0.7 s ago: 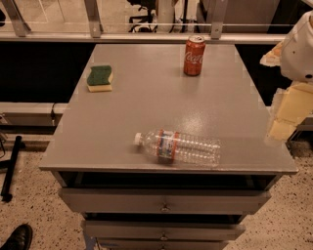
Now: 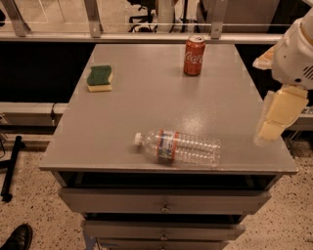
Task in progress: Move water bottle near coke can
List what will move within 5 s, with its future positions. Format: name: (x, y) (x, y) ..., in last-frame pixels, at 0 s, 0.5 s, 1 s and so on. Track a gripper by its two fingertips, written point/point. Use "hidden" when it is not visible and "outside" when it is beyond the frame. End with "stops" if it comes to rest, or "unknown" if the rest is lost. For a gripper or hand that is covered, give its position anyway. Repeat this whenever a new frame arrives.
clear plastic water bottle: (179, 147) (179, 147) (179, 147) (179, 147) (179, 147) (182, 145) (190, 139) (202, 124) (213, 108) (238, 85) (260, 68)
robot gripper with yellow fingers: (262, 143)/(255, 64) (225, 157)/(225, 84) (206, 168)/(211, 97) (197, 177)/(203, 108) (192, 173)/(198, 122) (193, 162)/(198, 131) (200, 154)/(206, 124) (210, 140)/(217, 111) (219, 124)/(227, 99) (238, 99)/(248, 79) (255, 81)/(266, 63)

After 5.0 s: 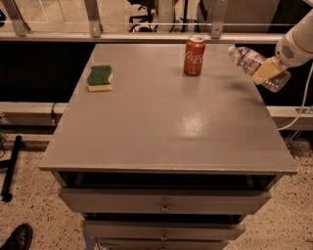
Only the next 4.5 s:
clear plastic water bottle: (260, 68) (253, 64) (239, 61) (223, 61) (213, 63) (208, 65) (207, 65) stops
red coke can: (194, 56) (194, 56) (194, 56) (191, 55) (183, 56) (179, 56) stops
robot gripper with yellow fingers: (255, 81)/(266, 63) (248, 75)/(258, 58) (235, 72)/(245, 55) (220, 72)/(230, 55) (211, 74)/(220, 57) (206, 75)/(215, 58) (205, 76)/(215, 58) (202, 79)/(217, 55) (202, 79)/(222, 52) (206, 77)/(226, 50)

